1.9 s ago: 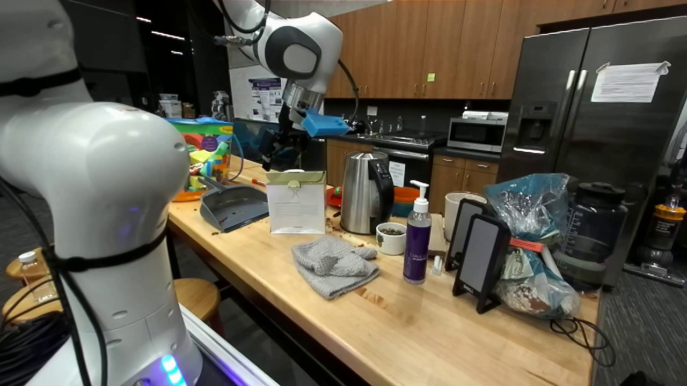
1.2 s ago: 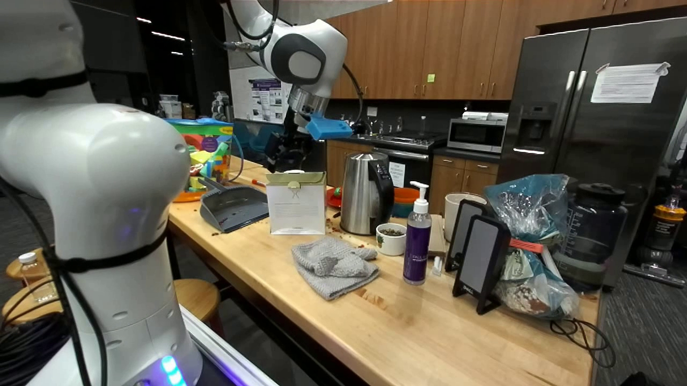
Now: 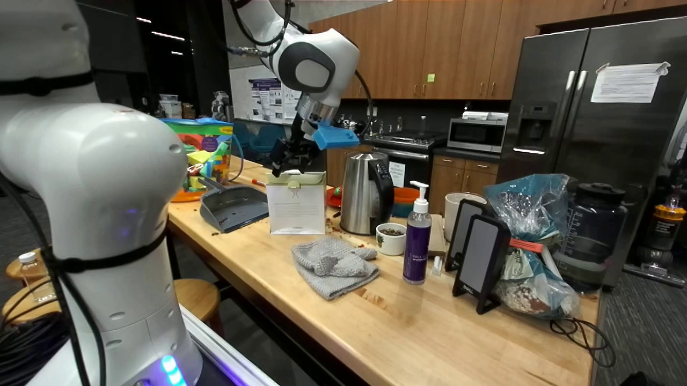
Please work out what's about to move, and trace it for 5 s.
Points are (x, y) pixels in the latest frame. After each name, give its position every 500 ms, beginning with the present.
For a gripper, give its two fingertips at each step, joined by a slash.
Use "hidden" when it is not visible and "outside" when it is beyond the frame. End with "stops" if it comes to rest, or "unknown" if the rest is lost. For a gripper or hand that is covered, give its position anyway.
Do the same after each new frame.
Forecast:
gripper: (299, 173)/(276, 176) (300, 172)/(277, 176) (299, 170)/(277, 175) (285, 166)/(261, 167) (294, 165)/(269, 170) (303, 164)/(279, 176) (305, 162)/(281, 176) (311, 147)/(288, 165) (309, 159)/(286, 177) (309, 167)/(286, 184) (308, 168)/(285, 186)

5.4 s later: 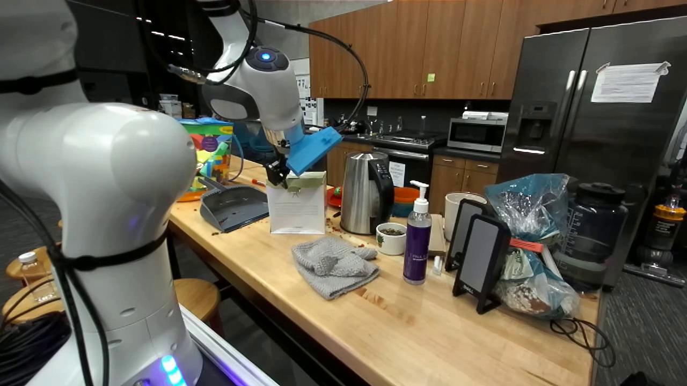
gripper: (308, 168)/(285, 187) (307, 154)/(286, 174) (306, 145)/(284, 166) (298, 158)/(277, 178) (294, 164)/(274, 184) (294, 167)/(273, 186) (294, 175)/(272, 194) (296, 175)/(275, 195) (292, 179)/(276, 199) (289, 177)/(277, 199) (288, 171)/(278, 194)

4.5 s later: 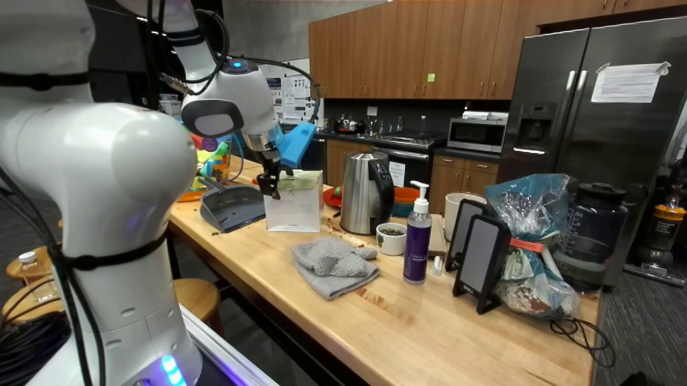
gripper: (289, 176)/(277, 198) (287, 171)/(277, 194) (292, 163)/(283, 186) (293, 153)/(286, 177) (291, 146)/(284, 171) (290, 149)/(283, 173) (289, 152)/(281, 176) (289, 152)/(281, 176) (286, 162)/(279, 185) stops

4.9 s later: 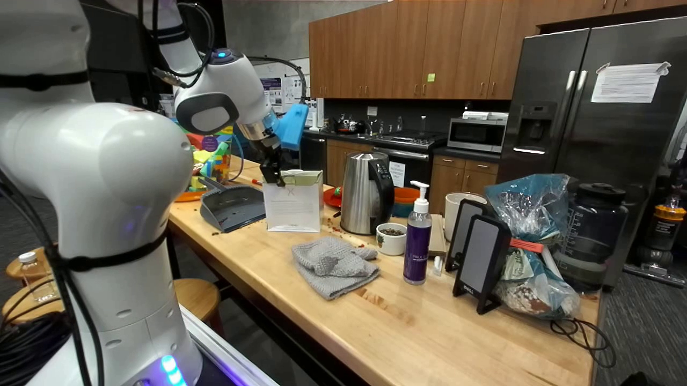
gripper: (289, 162)/(282, 185) (288, 155)/(282, 179) (287, 151)/(281, 175) (287, 151)/(281, 175) (285, 153)/(280, 176) (283, 156)/(277, 179) (283, 158)/(277, 181) (283, 173)/(276, 195) stops

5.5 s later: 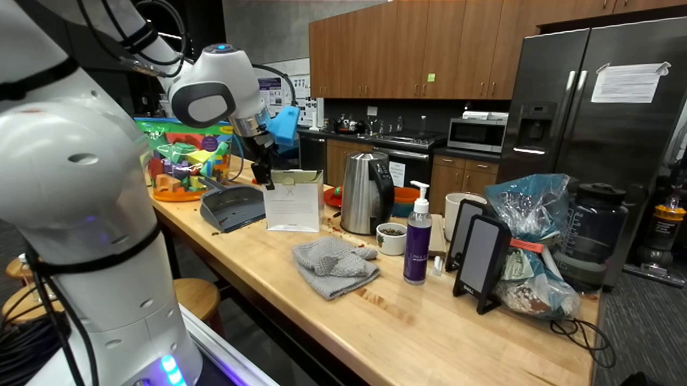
gripper: (277, 168)/(271, 189) (271, 148)/(266, 168) (271, 151)/(265, 170) (263, 159)/(258, 175) (260, 162)/(257, 176) (262, 161)/(259, 175) (272, 153)/(267, 168) (284, 152)/(278, 168) (293, 150)/(288, 167) (298, 150)/(292, 167) (302, 154)/(296, 171)

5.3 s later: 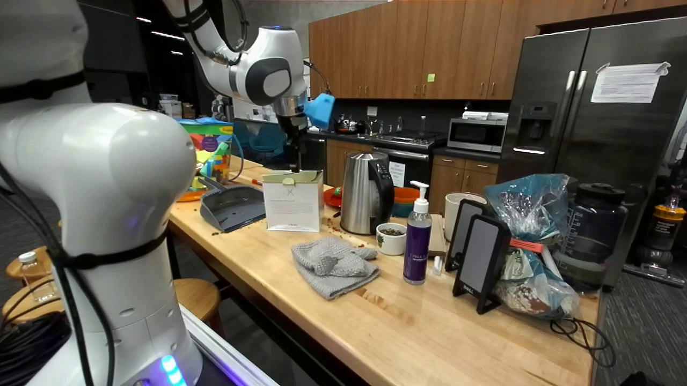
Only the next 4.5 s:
gripper: (303, 154)/(297, 172) (303, 154)/(296, 172) (303, 155)/(295, 174) (304, 161)/(296, 180) (304, 160)/(296, 180) (295, 160)/(289, 179) (288, 152)/(283, 171) (275, 161)/(269, 175) (270, 168)/(265, 179) (272, 166)/(269, 177)

